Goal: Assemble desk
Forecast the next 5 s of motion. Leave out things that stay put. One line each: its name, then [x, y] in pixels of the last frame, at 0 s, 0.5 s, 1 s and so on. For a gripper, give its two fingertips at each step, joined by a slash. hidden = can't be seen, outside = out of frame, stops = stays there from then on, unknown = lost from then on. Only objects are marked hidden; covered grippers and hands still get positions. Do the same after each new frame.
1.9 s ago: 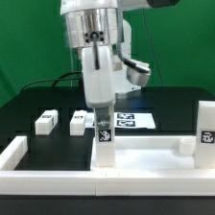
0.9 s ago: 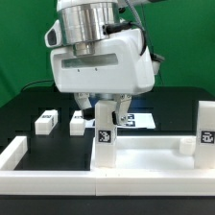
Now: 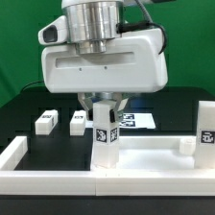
gripper: [96, 119]/[114, 120] [99, 118]/[107, 121] [102, 117]/[98, 122] [106, 115]/[121, 120] [98, 117]/[128, 118] [95, 122]/[137, 120] [94, 122]/[134, 117] [89, 118]/[122, 114] [95, 116]/[114, 116] [94, 113]/[107, 116] [95, 114]/[103, 118]

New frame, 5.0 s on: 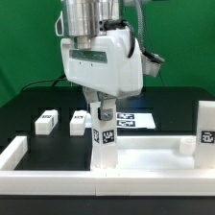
gripper: [95, 114]/[103, 118] [104, 113]/[100, 118] [108, 112]/[99, 118] [115, 104]/[101, 113] [125, 84]/[113, 89] [145, 85]/[143, 93] [156, 89]/[156, 99] [157, 104]/[158, 111] [140, 129]/[143, 139] [152, 135]/[157, 147] [153, 139]/[155, 144]

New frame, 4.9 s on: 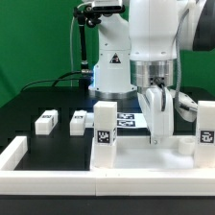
white desk leg: [105, 135] [106, 135] [106, 135] [105, 135] [104, 135] [108, 135] [121, 133] [166, 131] [189, 124] [194, 122] [183, 115]
white desk leg: [206, 135] [206, 135] [206, 135] [198, 129] [192, 125] [186, 121] [183, 117] [178, 108] [151, 105] [112, 107] [90, 105]
white desk top: [153, 159] [153, 159] [153, 159] [145, 156] [138, 154] [133, 151] [134, 149] [144, 147] [148, 143] [146, 145] [133, 145]
gripper: [153, 138]/[156, 145] [154, 141]/[155, 142] [154, 141]/[155, 142] [143, 138]/[144, 139] [131, 137]/[132, 138] [122, 136]/[123, 136] [117, 135]/[119, 136] [113, 135]/[116, 135] [106, 136]/[109, 136] [105, 145]/[108, 144] [101, 145]/[103, 145]

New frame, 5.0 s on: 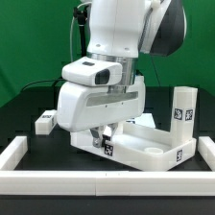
white desk leg: [183, 115] [174, 113] [165, 111] [183, 116] [190, 118] [190, 120] stops
white desk leg: [90, 105] [94, 110] [86, 111] [100, 116] [106, 118] stops
white desk top: [133, 145] [130, 148] [126, 147] [145, 153] [152, 156] [152, 159] stops
gripper: [101, 145]/[103, 145] [115, 154]/[116, 153] [110, 154]/[110, 153] [138, 165]/[138, 164] [146, 168]/[146, 167] [144, 172]/[143, 166] [143, 176]/[141, 162] [142, 175]/[140, 161] [113, 124]/[121, 116] [107, 123]/[126, 119] [41, 90]/[78, 89]

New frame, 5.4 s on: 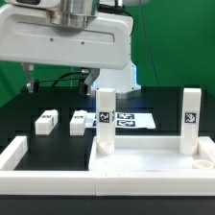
white desk leg: [47, 122] [47, 122] [47, 122] [47, 122] [47, 122] [47, 122] [47, 122] [48, 122] [51, 121] [54, 120] [55, 120]
gripper: [37, 91]/[78, 92] [29, 87]/[69, 88] [36, 95]/[69, 94] [35, 103]/[64, 99] [40, 103]/[66, 99] [50, 110]/[75, 108] [53, 111]/[78, 109] [57, 118]/[80, 117] [63, 123]/[87, 123] [67, 126]/[91, 126] [71, 126]/[86, 126]

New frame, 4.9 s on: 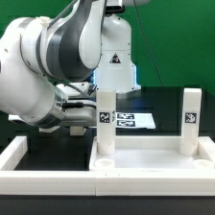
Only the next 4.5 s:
white desk leg: [80, 123] [82, 123] [78, 109] [80, 83] [101, 66] [126, 68] [148, 71] [174, 74] [205, 79] [208, 97]
gripper: [71, 126]/[87, 126] [73, 126]/[84, 126] [70, 121]/[81, 121] [66, 84]/[77, 82] [96, 58]/[109, 57] [111, 65]/[125, 65] [124, 69]/[140, 68] [170, 57]/[189, 57] [197, 62]/outside [201, 80]/outside

